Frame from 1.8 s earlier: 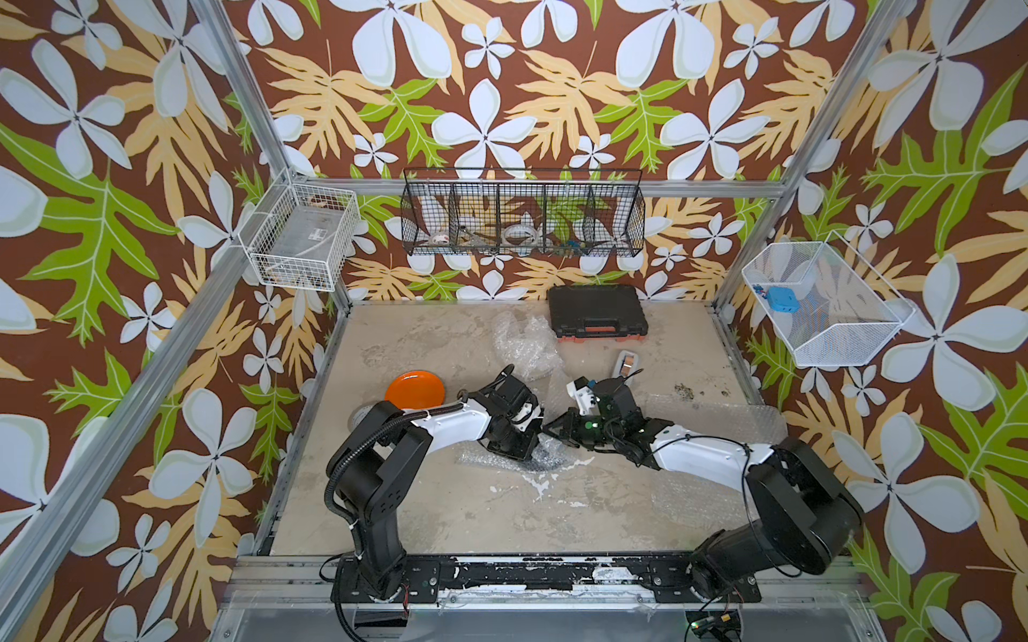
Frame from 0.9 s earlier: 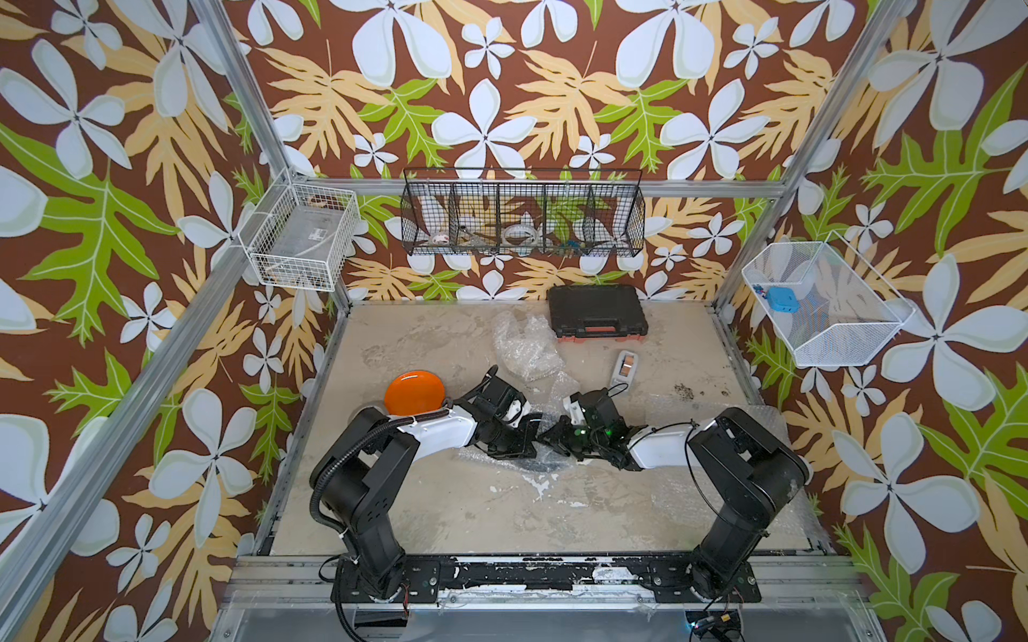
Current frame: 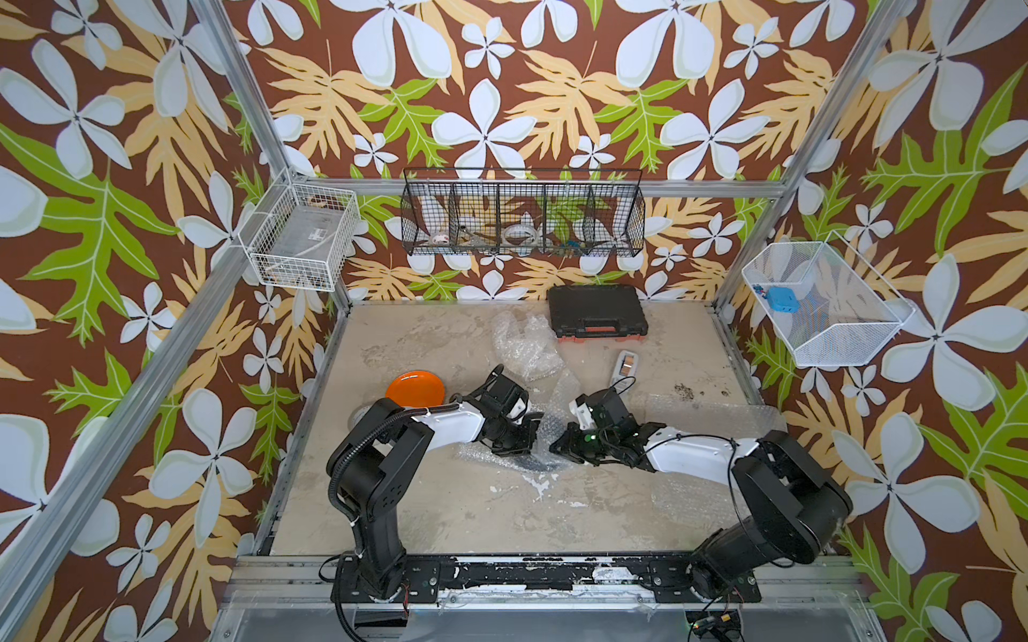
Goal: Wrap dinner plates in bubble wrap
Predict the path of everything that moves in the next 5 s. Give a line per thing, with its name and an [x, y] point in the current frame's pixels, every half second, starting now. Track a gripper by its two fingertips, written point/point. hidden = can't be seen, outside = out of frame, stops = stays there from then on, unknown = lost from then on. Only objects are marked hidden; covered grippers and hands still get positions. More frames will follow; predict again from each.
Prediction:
bubble wrap sheet: [530, 435] [527, 433] [528, 437] [528, 437] [528, 437] [528, 437] [532, 442] [536, 449] [539, 451] stops
robot's left gripper: [535, 453]/[535, 453] [530, 416]/[532, 416] [534, 456]/[535, 456] [537, 456]/[538, 456] [536, 454]/[537, 454] [535, 453]/[535, 453] [529, 452]/[530, 452] [533, 454]/[533, 454] [529, 441]/[531, 441] [535, 478]/[536, 478] [533, 466]/[535, 466]
robot's right gripper: [549, 449]/[550, 449] [539, 455]/[539, 455] [539, 445]/[539, 446] [574, 386]/[589, 394] [572, 379]/[576, 381] [570, 388]/[583, 394] [592, 418]/[592, 419] [543, 448]/[544, 448] [539, 472]/[539, 472] [540, 477]/[541, 478] [539, 481]/[540, 482]

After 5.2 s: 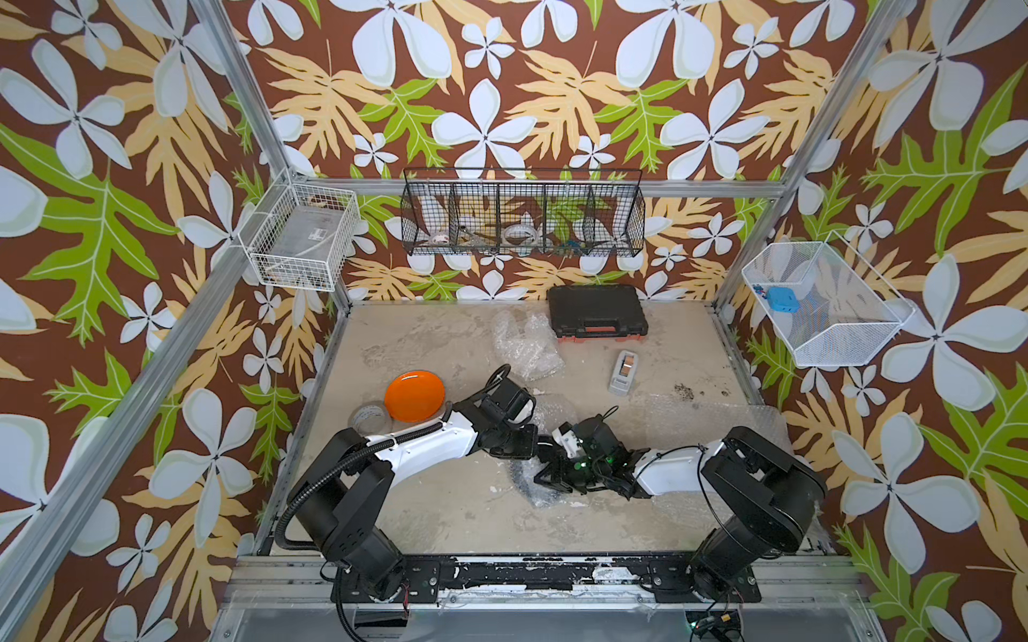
robot's left gripper: [535, 451]/[539, 451] [537, 479]/[538, 479] [541, 478]/[541, 478] [541, 477]/[541, 477] [539, 476]/[539, 476] [540, 470]/[540, 470] [539, 470]/[539, 470] [538, 460]/[538, 460] [538, 460]/[538, 460] [533, 392]/[547, 392] [551, 401]/[551, 401]
robot's right gripper: [536, 481]/[537, 482] [535, 475]/[543, 479] [570, 401]/[584, 408] [551, 386]/[564, 392] [577, 391]/[578, 391] [572, 406]/[586, 412] [564, 398]/[564, 399] [578, 444]/[579, 445] [538, 480]/[538, 480] stops

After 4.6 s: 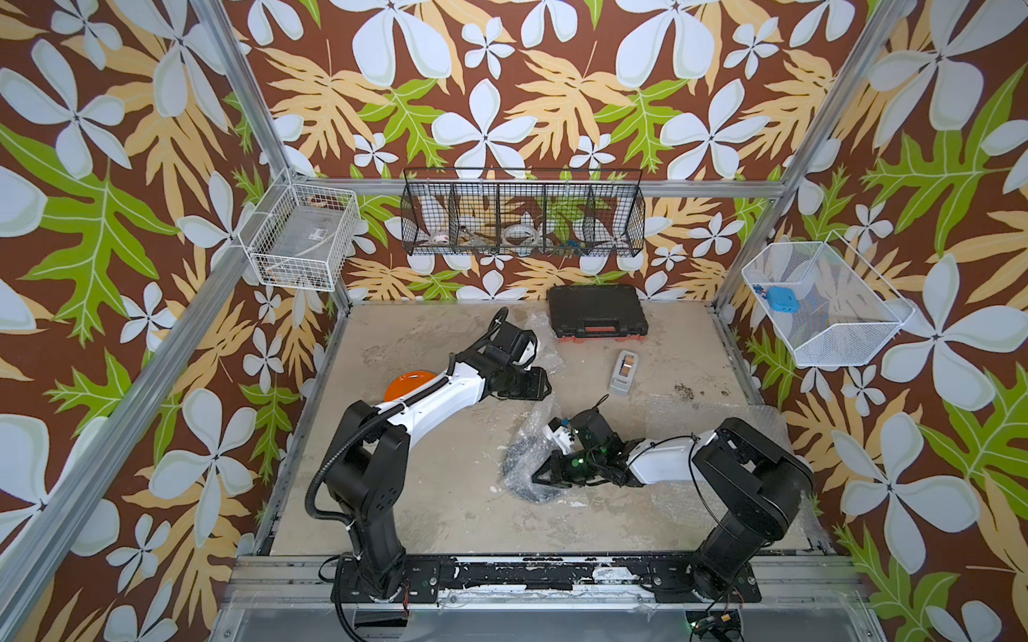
robot's left gripper: [537, 388]/[552, 389] [547, 406]/[548, 406] [517, 478]/[517, 478] [541, 467]/[541, 467] [537, 488]/[538, 488] [538, 489]/[538, 489] [530, 485]/[530, 485] [537, 469]/[537, 469] [542, 481]/[542, 481] [541, 483]/[541, 483] [534, 472]/[534, 472]
robot's right gripper: [534, 482]/[535, 482] [534, 482]/[535, 482] [532, 481]/[533, 481] [531, 484]/[532, 484] [537, 480]/[546, 483] [559, 483]/[559, 483] [532, 482]/[533, 482] [533, 490]/[534, 490] [535, 491]/[537, 492] [540, 473]/[551, 473] [541, 492]/[542, 492]

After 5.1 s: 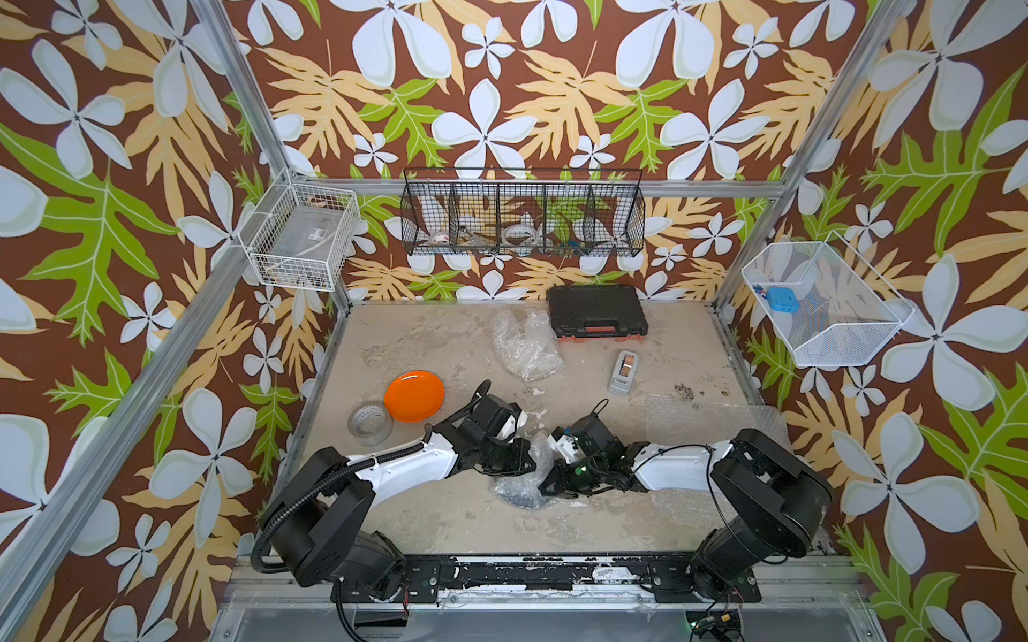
robot's left gripper: [536, 468]/[536, 468] [538, 502]/[538, 502] [539, 502]/[539, 502] [536, 500]/[536, 500] [528, 498]/[528, 498] [529, 498]/[529, 498] [512, 463]/[520, 461] [523, 488]/[524, 488] [526, 494]/[526, 494] [528, 495]/[528, 495] [537, 456]/[538, 456]
robot's right gripper: [539, 493]/[540, 493] [541, 487]/[542, 487] [532, 465]/[548, 466] [555, 495]/[556, 495] [539, 466]/[554, 467] [535, 490]/[536, 490] [532, 501]/[533, 501] [542, 490]/[543, 490] [543, 476]/[544, 475] [530, 484]/[536, 482] [542, 489]/[543, 489]

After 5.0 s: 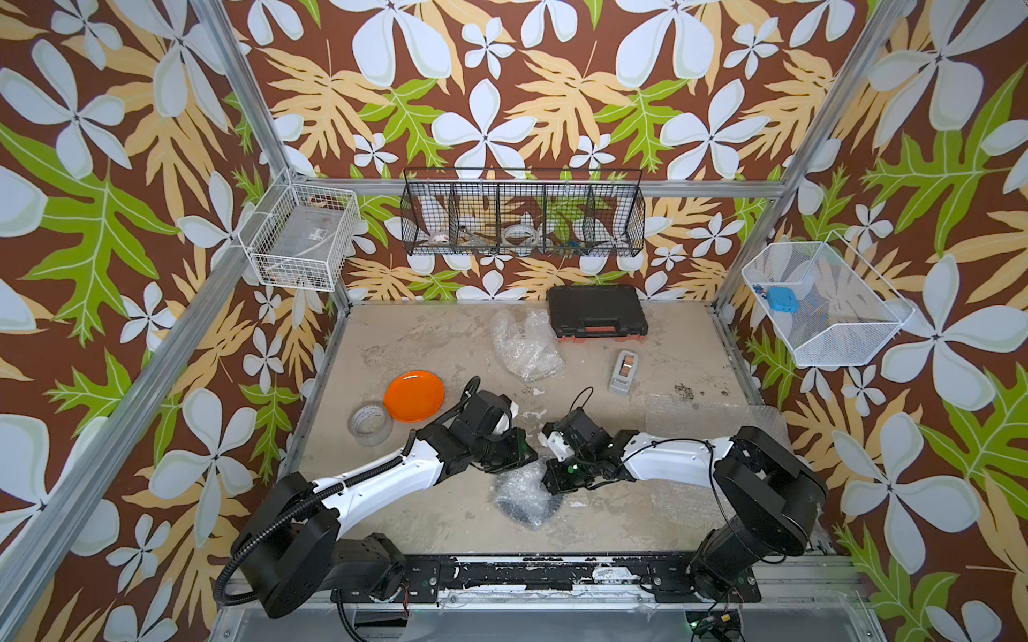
robot's left gripper: [537, 456]/[538, 456] [533, 488]/[533, 488] stops
robot's right gripper: [542, 489]/[543, 489] [544, 467]/[553, 465] [633, 369]/[641, 377] [629, 367]/[634, 375] [620, 373]/[625, 380] [620, 374]/[621, 377] [621, 376]/[621, 376] [617, 380]/[618, 381] [612, 418]/[612, 418] [607, 433]/[607, 433] [604, 447]/[608, 454]

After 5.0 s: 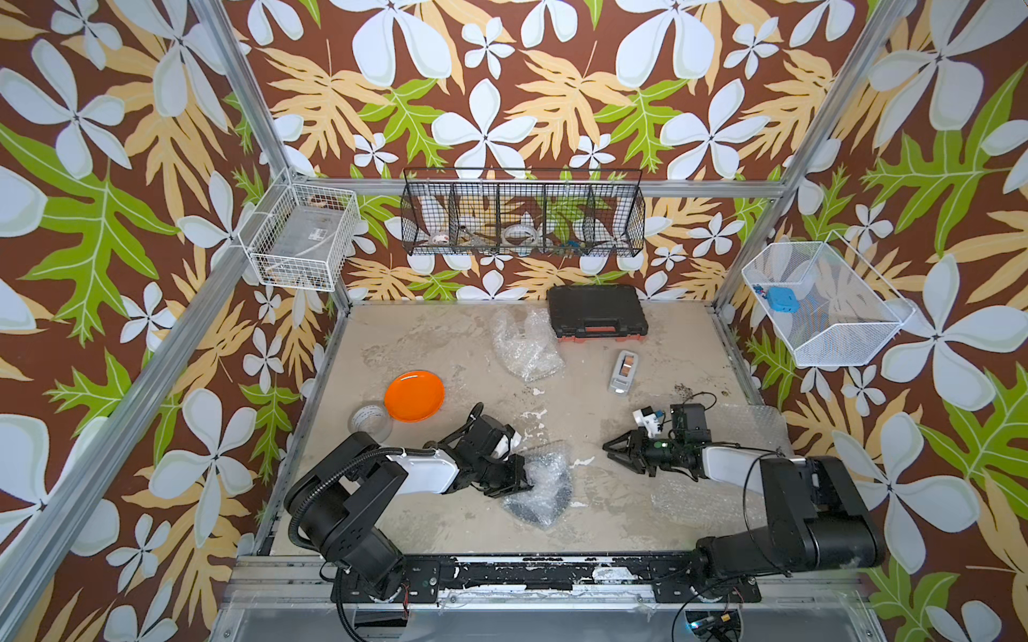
robot's right gripper: [604, 447]/[608, 454] [629, 392]/[635, 400] [615, 389]/[620, 395] [614, 386]/[618, 392] [615, 389]/[617, 392] [617, 390]/[617, 390] [619, 394]/[619, 395] [628, 382]/[629, 382] [611, 416]/[611, 416] [581, 496]/[581, 496] [544, 476]/[545, 476]

